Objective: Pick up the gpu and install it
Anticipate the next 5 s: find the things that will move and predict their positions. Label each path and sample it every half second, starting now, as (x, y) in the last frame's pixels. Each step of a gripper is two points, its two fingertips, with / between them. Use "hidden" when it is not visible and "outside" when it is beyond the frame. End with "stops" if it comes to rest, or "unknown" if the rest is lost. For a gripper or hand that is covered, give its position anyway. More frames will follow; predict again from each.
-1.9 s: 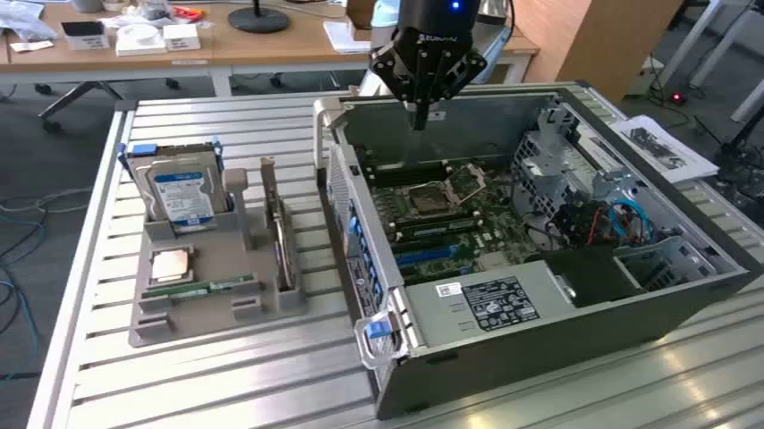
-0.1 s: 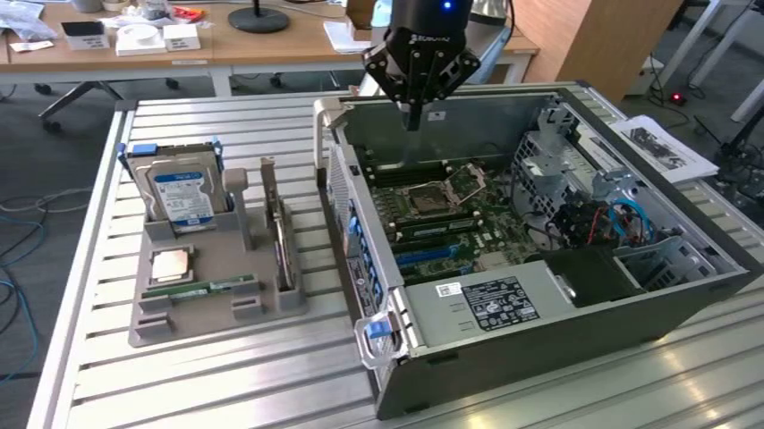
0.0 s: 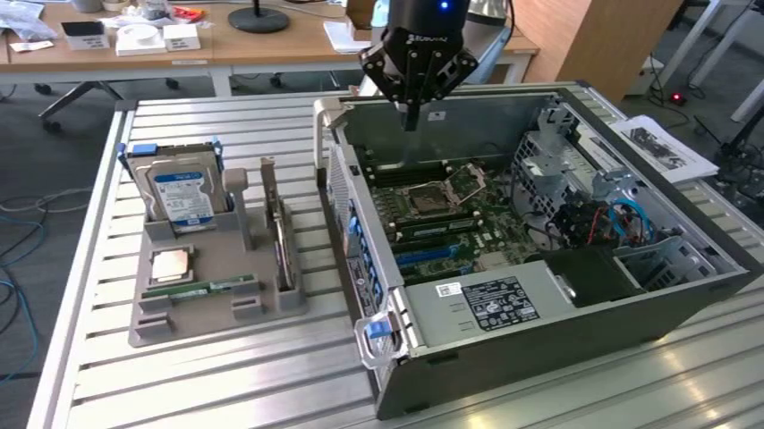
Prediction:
gripper: (408, 126)/(408, 126) (395, 127)/(395, 127) (382, 128)/(381, 128) (368, 130)/(368, 130) (354, 131)/(354, 131) (339, 132)/(338, 132) (323, 133)/(322, 133) (307, 134)/(306, 134) (292, 136)/(291, 136) (281, 137)/(280, 137) (271, 138)/(270, 138)

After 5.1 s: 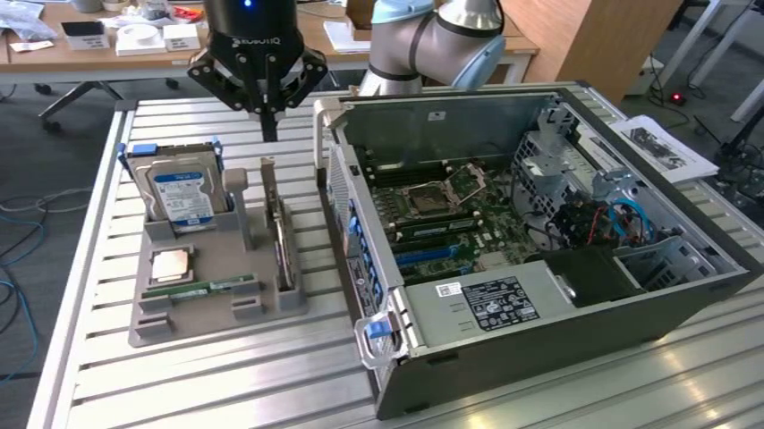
gripper: (270, 138)/(270, 138) (268, 138)/(267, 138) (261, 139)/(261, 139) (261, 139)/(260, 139) (261, 143)/(260, 143) (262, 147)/(261, 147) (262, 147)/(261, 147) (262, 147)/(261, 147) (263, 147)/(260, 147) (274, 146)/(249, 148) (282, 144)/(240, 147)

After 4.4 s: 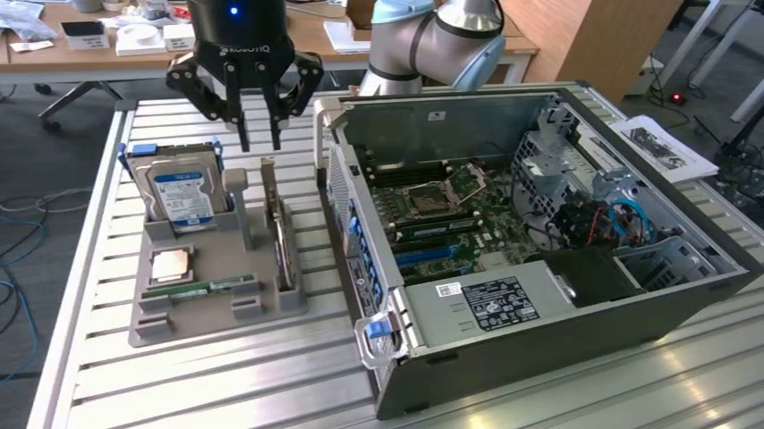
gripper: (274, 146)/(249, 148) (280, 145)/(242, 147) (282, 147)/(240, 149) (283, 154)/(242, 156) (283, 161)/(243, 164) (284, 168)/(244, 171) (285, 174)/(245, 177) (285, 180)/(247, 183) (286, 186)/(248, 189) (286, 191)/(249, 194) (287, 197)/(250, 200)

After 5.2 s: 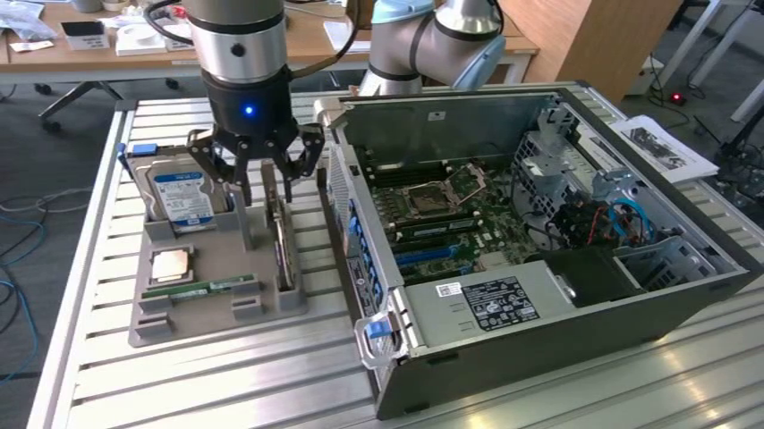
gripper: (287, 199)/(250, 202) (287, 204)/(251, 207) (288, 209)/(252, 212) (288, 213)/(253, 216) (289, 213)/(254, 216) (292, 212)/(257, 216) (292, 216)/(257, 220) (293, 221)/(258, 225) (293, 223)/(258, 226) (294, 225)/(259, 229) (294, 230)/(259, 233)

